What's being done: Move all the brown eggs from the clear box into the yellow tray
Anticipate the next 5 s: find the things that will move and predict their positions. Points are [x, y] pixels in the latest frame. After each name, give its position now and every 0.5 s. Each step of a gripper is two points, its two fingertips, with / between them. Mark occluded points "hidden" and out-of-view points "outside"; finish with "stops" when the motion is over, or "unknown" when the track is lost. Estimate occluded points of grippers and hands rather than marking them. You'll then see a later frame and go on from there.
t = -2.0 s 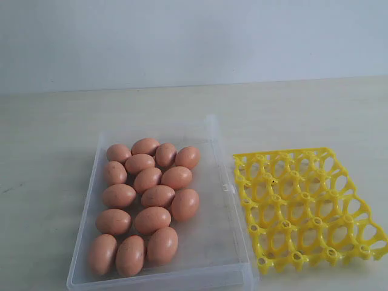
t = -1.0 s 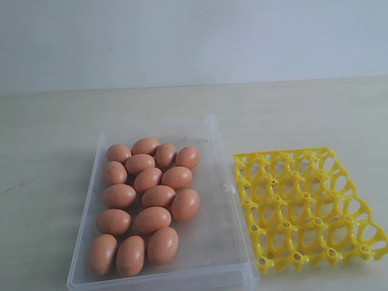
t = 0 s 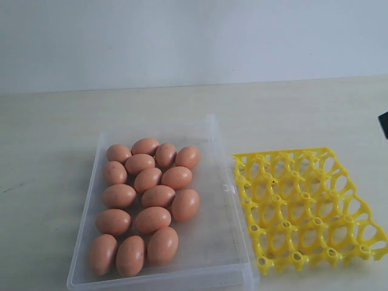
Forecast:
brown egg: [177, 178] [177, 178] [177, 178] [177, 178] [177, 178] [177, 178] [179, 177] [183, 176] [180, 182] [176, 184] [179, 185]
brown egg: [185, 204] [185, 204] [185, 204] [185, 204] [185, 204] [185, 204] [186, 204] [186, 203] [189, 204] [188, 206] [188, 217]
brown egg: [158, 197] [158, 197] [158, 197] [158, 197] [158, 197] [158, 197] [161, 195] [160, 195] [157, 201] [150, 205] [150, 204]
brown egg: [152, 221] [152, 221] [152, 221] [152, 221] [152, 221] [152, 221] [153, 219] [153, 218] [156, 225] [152, 229] [153, 229]
brown egg: [162, 246] [162, 246] [162, 246] [162, 246] [162, 246] [162, 246] [162, 246] [163, 246] [168, 251] [168, 256] [165, 258]
robot's right gripper: outside [324, 155]/[338, 153] [229, 149]/[253, 144] [172, 152]/[195, 146] [170, 157]/[194, 153] [157, 164]/[182, 156] [153, 183]/[169, 163] [167, 176]/[181, 154] [167, 197]/[183, 172] [157, 195]/[175, 172] [160, 171]/[161, 169]

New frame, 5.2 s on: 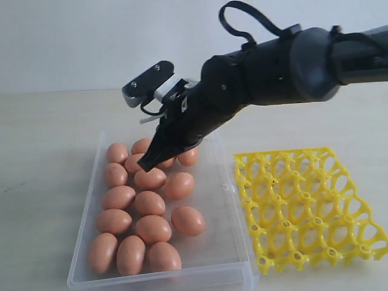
brown egg: [180, 186] [171, 182] [171, 182] [181, 184] [180, 190] [181, 187] [215, 156] [263, 132] [258, 147] [254, 152] [253, 159]
brown egg: [150, 179] [142, 183] stops
robot's right gripper: [163, 145]/[163, 145] [163, 177]/[183, 161] [152, 174]/[175, 159] [161, 187]/[178, 167] [157, 195]/[174, 175] [161, 202]/[175, 184] [185, 119]/[208, 106] [243, 118]/[267, 116] [239, 135]/[262, 133] [232, 135]/[254, 133] [233, 150]/[255, 147]

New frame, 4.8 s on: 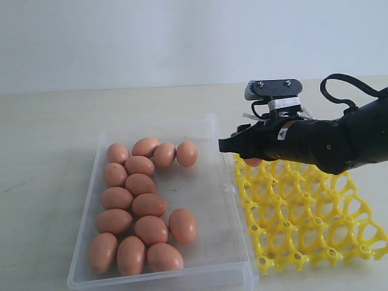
brown egg: [253, 155] [253, 164] [251, 165] [251, 165] [251, 165] [251, 165] [251, 165] [251, 165] [253, 165] stops
robot's right gripper: [233, 140]/[255, 138] [232, 151]/[254, 147] [230, 150]/[256, 146] [222, 109]/[249, 106] [184, 128]/[209, 123] [169, 134]/[193, 133] [174, 142]/[199, 140] [173, 143]/[198, 142] [174, 154]/[199, 152] [176, 157]/[201, 154] [175, 153]/[199, 151]

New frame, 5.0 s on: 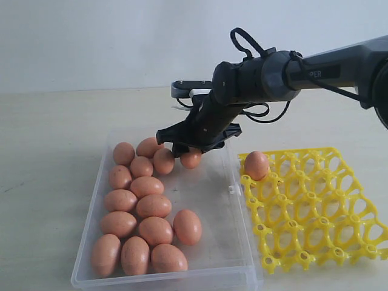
brown egg: [190, 156] [190, 149] [229, 113] [285, 132] [293, 147] [289, 154] [284, 153] [280, 159] [281, 159] [285, 161] [284, 161]
robot's right gripper: [175, 153]/[199, 151] [174, 147]/[197, 144] [197, 102]/[222, 97] [276, 123]/[304, 121] [272, 142]/[299, 141] [271, 147]/[297, 145] [264, 145]/[290, 143] [261, 150]/[286, 148] [264, 148]/[289, 145] [266, 152]/[291, 149] [265, 152]/[290, 149]

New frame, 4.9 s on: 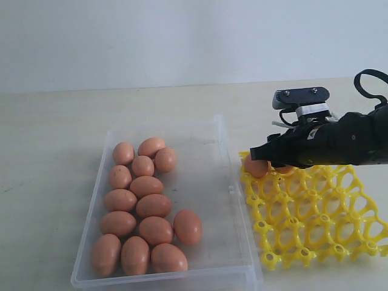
brown egg: [187, 227] [187, 227] [187, 227] [187, 227] [187, 227] [187, 226] [189, 212] [189, 164] hidden [321, 147] [316, 145]
robot's right gripper: [265, 152]/[290, 149] [263, 150]/[293, 147] [266, 125]/[294, 123] [194, 163]/[201, 159] [171, 221]/[193, 206] [169, 226]/[192, 211] [169, 231]/[192, 216] [176, 156]/[199, 141] [291, 115]/[320, 112] [304, 138]/[331, 137] [299, 137]/[325, 136]

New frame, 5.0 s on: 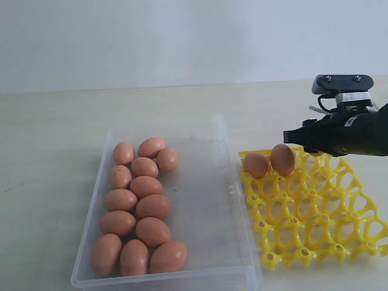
brown egg: [316, 145] [312, 151] [310, 154] [313, 149] [313, 152] [310, 157] stops
robot's right gripper: [299, 137]/[325, 136] [297, 144]/[323, 144] [292, 148]/[318, 147] [294, 141]/[321, 140] [294, 144]/[321, 143] [292, 147]/[321, 146] [254, 139]/[274, 135] [157, 207]/[160, 205] [129, 204]/[143, 178] [145, 202]/[152, 176] [135, 218]/[143, 189]

